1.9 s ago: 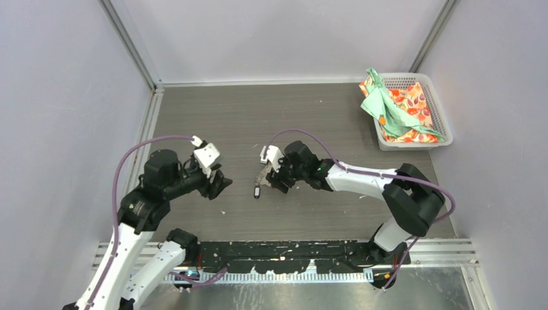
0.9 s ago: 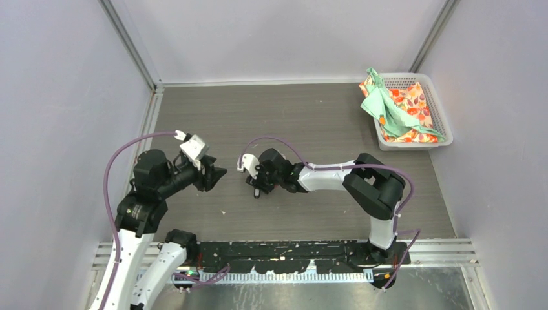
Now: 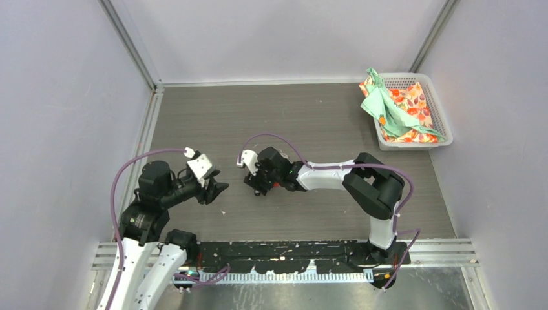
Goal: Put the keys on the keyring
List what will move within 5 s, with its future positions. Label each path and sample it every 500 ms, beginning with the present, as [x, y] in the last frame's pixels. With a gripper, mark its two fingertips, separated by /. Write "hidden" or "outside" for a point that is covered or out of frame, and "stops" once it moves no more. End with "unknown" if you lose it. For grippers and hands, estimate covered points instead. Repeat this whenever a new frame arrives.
robot's left gripper: [221, 172]/[229, 183] [220, 166]/[229, 176] [205, 148]/[215, 152] [206, 148]/[217, 151] [208, 148]/[218, 152] [207, 145]/[217, 148] [207, 145]/[217, 148] [206, 143]/[216, 146] [204, 140]/[219, 145] [205, 141]/[221, 147] [207, 152]/[222, 163]
robot's right gripper: [254, 186]/[261, 172] [265, 190]/[265, 170] [265, 203]/[258, 186] [257, 193]/[251, 180] [249, 190]/[245, 177] [254, 187]/[249, 173] [259, 190]/[253, 178] [253, 188]/[248, 177] [255, 189]/[252, 179] [250, 183]/[250, 183] [248, 180]/[248, 180]

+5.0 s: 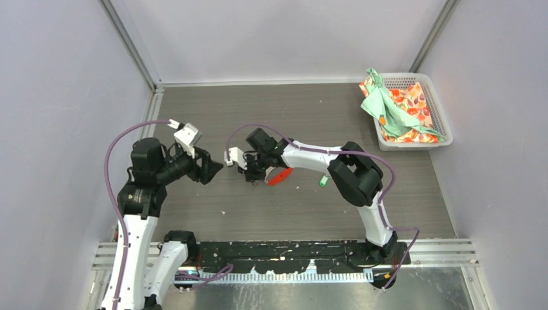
metal keyring holder with red handle: [277, 173] [273, 173] [272, 171] [275, 170] [277, 169] [277, 169] [277, 167] [277, 166] [275, 165] [273, 156] [270, 158]
key with black tag: [254, 181] [251, 178] [251, 178] hidden hidden hidden hidden hidden [265, 170] [268, 157] [262, 159]
robot's left gripper: [208, 153]/[223, 164] [230, 175]/[234, 193] [249, 171]/[248, 185] [257, 172]/[255, 182] [258, 170]/[254, 180] [256, 172]/[254, 178] [256, 174]/[254, 179] [256, 173]/[256, 174] [262, 160]/[262, 160] [261, 149]/[261, 149] [259, 150]/[260, 150]
robot's right gripper: [247, 179]/[247, 179] [262, 165]/[268, 151] [276, 168]/[286, 156] [283, 162]/[295, 153] [291, 151]/[303, 146] [293, 150]/[302, 145] [293, 149]/[302, 145] [293, 150]/[300, 146] [286, 152]/[293, 146] [286, 150]/[290, 139] [278, 147]/[278, 142]

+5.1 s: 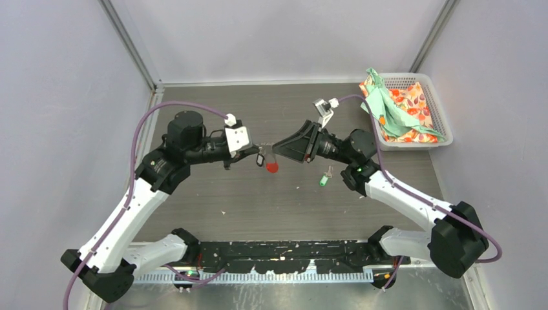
metal keyring holder with red handle: [270, 158] [264, 170] [261, 168] [262, 166] [263, 165] [266, 165] [267, 163] [267, 164] [268, 165] stops
key with black tag: [260, 159] [262, 158] [261, 157] [261, 157] [260, 157] [264, 158] [266, 158] [266, 159] [267, 159] [274, 158] [271, 159]
robot's right gripper: [273, 149]/[273, 146] [267, 155]/[268, 153] [263, 154]/[263, 153] [262, 149]/[262, 148] [263, 148]/[263, 148] [268, 148]/[268, 148] [269, 150]/[269, 150] [268, 149]/[267, 149] [267, 148]/[267, 148] [269, 146]/[269, 146] [270, 152]/[270, 152]

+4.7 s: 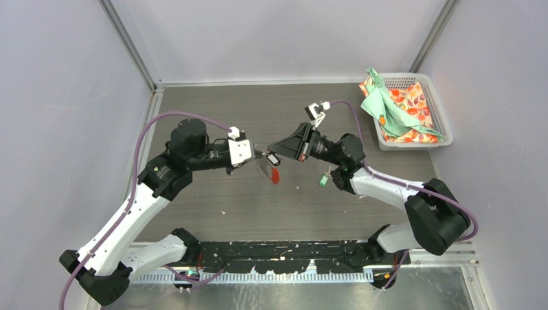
metal keyring holder with red handle: [268, 169] [266, 170] [266, 167] [261, 146] [265, 141] [268, 136] [270, 131] stops
key with black tag: [273, 158] [270, 160] [268, 159] [266, 137] [267, 135] [272, 128] [278, 121] [283, 113] [282, 118] stops
robot's left gripper: [263, 155]/[263, 155] [262, 155]/[263, 155] [263, 150]/[264, 151] [261, 128]/[261, 128] [261, 125]/[261, 126] [245, 112]/[264, 135] [241, 141]/[248, 170] [254, 147]/[257, 163] [259, 160]/[255, 168] [261, 157]/[257, 161] [259, 156]/[257, 158]
robot's right gripper: [268, 147]/[268, 147] [272, 152]/[272, 152] [285, 141]/[288, 139] [276, 173]/[288, 154] [265, 153]/[271, 148] [276, 132]/[276, 132] [280, 124]/[280, 124] [276, 137]/[277, 137] [277, 139]/[277, 140] stops

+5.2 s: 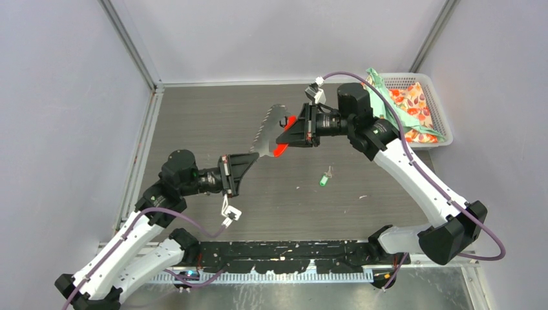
metal keyring holder with red handle: [272, 131] [268, 144] [269, 159] [269, 174] [269, 175] [269, 171] [269, 171] [278, 184] [267, 190] [267, 194] [275, 197]
key with black tag: [283, 122] [278, 135] [279, 162] [280, 188] [277, 201] [271, 203] [262, 195] [277, 200] [260, 205] [262, 208] [279, 221]
robot's left gripper: [258, 156]/[258, 156] [255, 167]/[255, 168] [256, 163]/[256, 163] [262, 166]/[262, 166] [261, 155]/[261, 155] [261, 149]/[261, 149] [262, 150]/[262, 150] [259, 161]/[261, 173] [268, 169]/[268, 178] [269, 177]/[268, 180] [269, 181]/[268, 186]
robot's right gripper: [277, 143]/[278, 143] [274, 147]/[276, 149] [275, 142]/[282, 145] [296, 152]/[301, 138] [271, 160]/[274, 151] [266, 153]/[269, 147] [266, 152]/[266, 152] [280, 171]/[280, 171] [275, 181]/[275, 181] [272, 182]/[272, 182] [272, 184]/[272, 184]

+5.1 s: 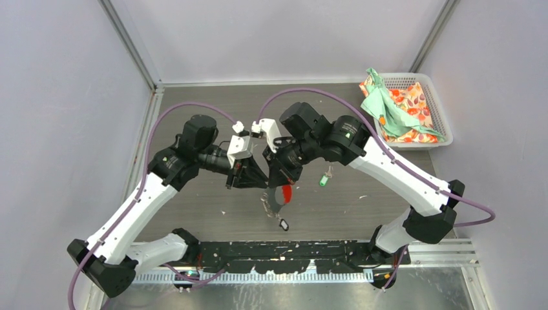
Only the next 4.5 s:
metal keyring holder with red handle: [277, 198] [282, 190] [272, 189] [270, 195] [258, 206] [265, 193] [273, 180] [277, 197] [282, 191] [275, 172]
key with black tag: [283, 224] [300, 214] [279, 203] [270, 212] [256, 244] [266, 219] [276, 195] [273, 225] [281, 233] [270, 195]
robot's left gripper: [269, 182]/[268, 186] [267, 185]/[267, 186] [265, 182]/[264, 189] [266, 181]/[265, 186] [264, 187]/[264, 188] [269, 178]/[269, 179] [269, 180]/[269, 181] [268, 184]/[268, 185] [274, 170]/[274, 170] [276, 163]/[276, 163]
robot's right gripper: [271, 184]/[271, 184] [268, 183]/[268, 183] [267, 182]/[267, 182] [269, 184]/[269, 184] [266, 189]/[266, 189] [274, 181]/[280, 166] [278, 179]/[282, 159] [285, 185]/[287, 163] [285, 183]/[286, 165] [283, 174]/[284, 162]

